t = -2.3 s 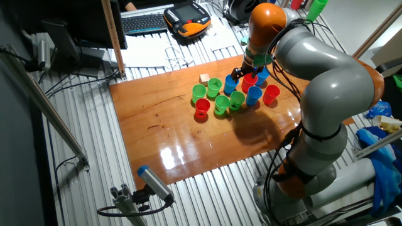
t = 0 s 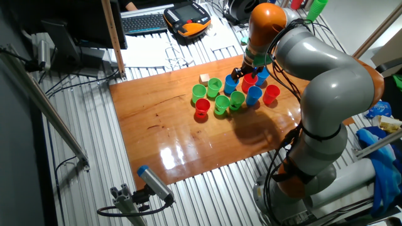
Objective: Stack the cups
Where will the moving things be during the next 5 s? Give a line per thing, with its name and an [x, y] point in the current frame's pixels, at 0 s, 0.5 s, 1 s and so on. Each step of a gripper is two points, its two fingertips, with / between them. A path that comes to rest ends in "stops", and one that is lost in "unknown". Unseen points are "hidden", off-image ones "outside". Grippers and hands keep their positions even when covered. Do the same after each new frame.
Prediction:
gripper: [235, 81]/[250, 77] [235, 81]/[250, 77] [235, 81]/[250, 77] [235, 82]/[250, 78] [238, 82]/[246, 80] [242, 81]/[243, 81] stops

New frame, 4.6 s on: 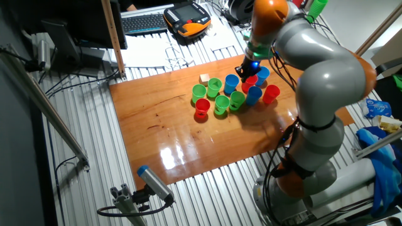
gripper: [242, 81]/[242, 81] [242, 81]/[242, 81] [242, 81]/[242, 81] [242, 81]/[242, 81] [231, 83]/[236, 83] [225, 86]/[230, 87] [223, 88]/[229, 89] [222, 88]/[231, 88] [221, 88]/[231, 89] [210, 91]/[220, 93] [204, 94]/[213, 96]

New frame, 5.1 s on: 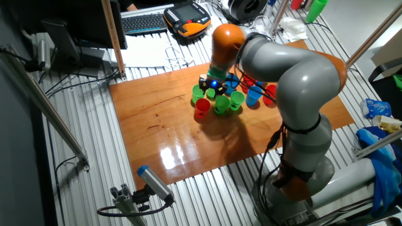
red plastic cup: [202, 108] [202, 108] [202, 108] [202, 108] [202, 108] [202, 108] [203, 108] [203, 108] [204, 107] [207, 105] [210, 103]
gripper: [204, 94]/[213, 96] [204, 93]/[212, 97] [202, 95]/[209, 100] [201, 94]/[208, 101] [201, 94]/[207, 101] [201, 94]/[206, 101] [200, 95]/[204, 102] [198, 96]/[203, 104] [199, 96]/[203, 103] [200, 99]/[202, 101] [203, 97]/[204, 98]

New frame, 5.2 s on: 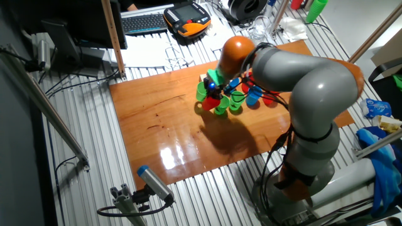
green plastic cup: [203, 92] [203, 92] [203, 92] [199, 98] stops

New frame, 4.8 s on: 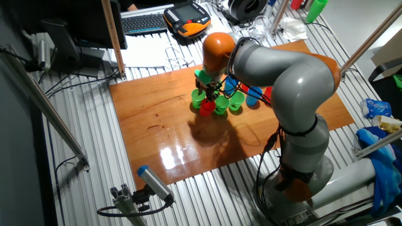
gripper: [200, 94]/[206, 101] [200, 94]/[206, 101] [202, 91]/[209, 97] [207, 90]/[214, 95] [209, 90]/[217, 95] [211, 92]/[219, 96] [213, 96]/[218, 98] [215, 96]/[215, 96] [217, 91]/[217, 91] [219, 90]/[219, 90] [221, 90]/[222, 90]

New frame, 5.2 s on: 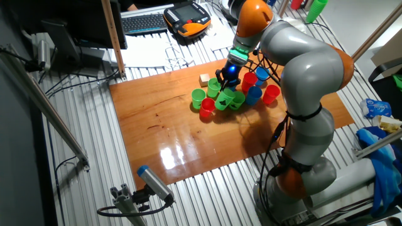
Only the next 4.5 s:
gripper: [221, 90]/[221, 91] [221, 90]/[221, 90] [221, 90]/[221, 90] [221, 91]/[222, 91] [222, 92]/[222, 92] [222, 92]/[222, 92] [222, 91]/[222, 91] [219, 89]/[219, 89] [214, 92]/[214, 92] [210, 94]/[210, 94]

